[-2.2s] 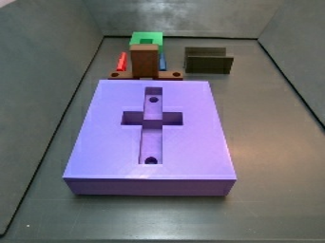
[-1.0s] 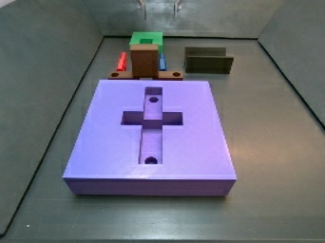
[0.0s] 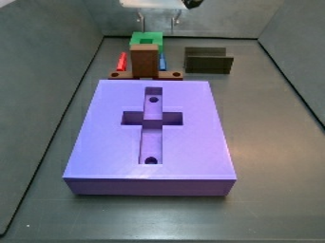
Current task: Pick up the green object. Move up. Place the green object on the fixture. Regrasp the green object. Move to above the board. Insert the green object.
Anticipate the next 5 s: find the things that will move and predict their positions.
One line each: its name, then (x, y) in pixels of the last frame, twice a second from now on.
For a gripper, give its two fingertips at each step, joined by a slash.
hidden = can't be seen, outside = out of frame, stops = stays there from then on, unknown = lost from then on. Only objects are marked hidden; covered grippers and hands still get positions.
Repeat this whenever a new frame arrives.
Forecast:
green U-shaped block: (146, 43) (146, 43) (146, 43) (146, 42) (148, 41) (148, 42) (149, 39) (150, 30) (159, 14) (177, 2) (180, 0)
gripper: (172, 32)/(144, 32) (176, 43)/(150, 42) (171, 47)/(145, 46) (165, 51)/(149, 50) (164, 50)/(152, 50) (165, 51)/(153, 50) (165, 51)/(153, 50) (165, 36)/(153, 36) (178, 21)/(165, 19) outside outside

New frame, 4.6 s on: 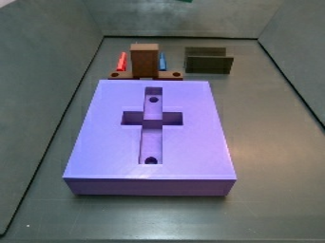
green U-shaped block: (180, 0) (180, 1) (183, 9) (193, 17) (205, 25) (211, 34) (215, 41) (213, 49) (212, 50) stops
gripper: outside outside outside (216, 11)/(200, 11) (228, 23)/(211, 23) (235, 29)/(218, 30) (240, 39)/(224, 40) (237, 46)/(221, 48) (235, 48)/(220, 49) (244, 47)/(211, 50) (257, 28)/(221, 31)

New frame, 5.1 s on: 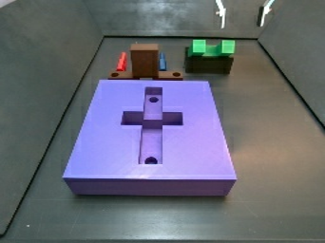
gripper: (259, 25)/(223, 27) (270, 10)/(235, 15) (269, 4)/(234, 12) (254, 3)/(220, 12) (241, 6)/(207, 18) (237, 18)/(204, 28) (241, 24)/(208, 29) (242, 36)/(208, 36) (240, 40)/(207, 35) (245, 46)/(212, 42) (246, 53)/(213, 49)

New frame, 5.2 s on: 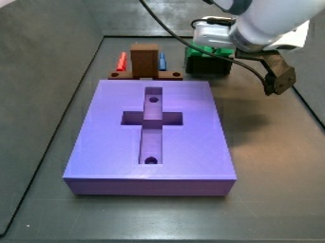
green U-shaped block: (209, 51) (213, 49) (215, 48) (215, 48) (214, 46) (219, 24) (223, 0) hidden hidden hidden (140, 9)
gripper: (246, 54)/(214, 50) (244, 52)/(213, 49) (238, 49)/(223, 47) (237, 49)/(223, 47) (235, 49)/(221, 47) (246, 15)/(230, 13) outside outside outside outside outside

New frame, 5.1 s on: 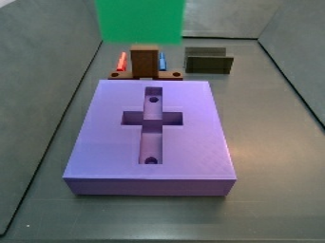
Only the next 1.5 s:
green U-shaped block: (140, 9) (168, 53) (157, 85) (149, 99)
gripper: outside (209, 43)/(180, 44) (196, 80)/(171, 80) (185, 88)/(161, 89)

